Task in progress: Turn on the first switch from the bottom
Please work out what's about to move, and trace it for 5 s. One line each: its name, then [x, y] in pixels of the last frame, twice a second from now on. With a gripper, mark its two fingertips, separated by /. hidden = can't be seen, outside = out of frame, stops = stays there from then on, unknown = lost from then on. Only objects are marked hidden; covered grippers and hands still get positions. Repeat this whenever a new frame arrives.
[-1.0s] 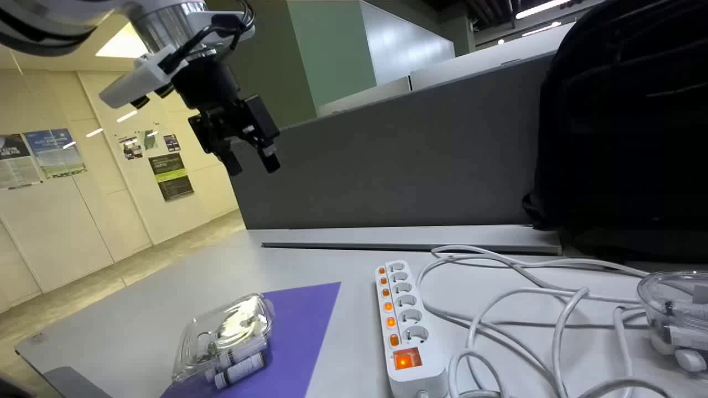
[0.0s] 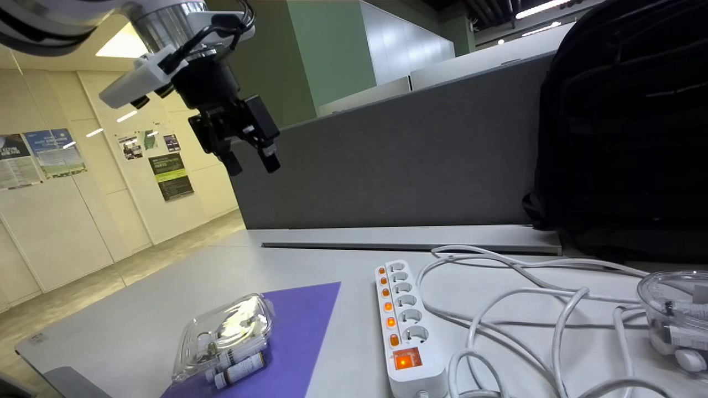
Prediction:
black robot gripper: [236, 174]/[273, 170] [275, 204]/[300, 202] [315, 234]/[327, 234] [347, 272]/[353, 271] [364, 289]/[369, 287] [376, 307]/[381, 304] [386, 325]/[391, 323] [395, 342]/[400, 340] [391, 337]/[397, 334] stops

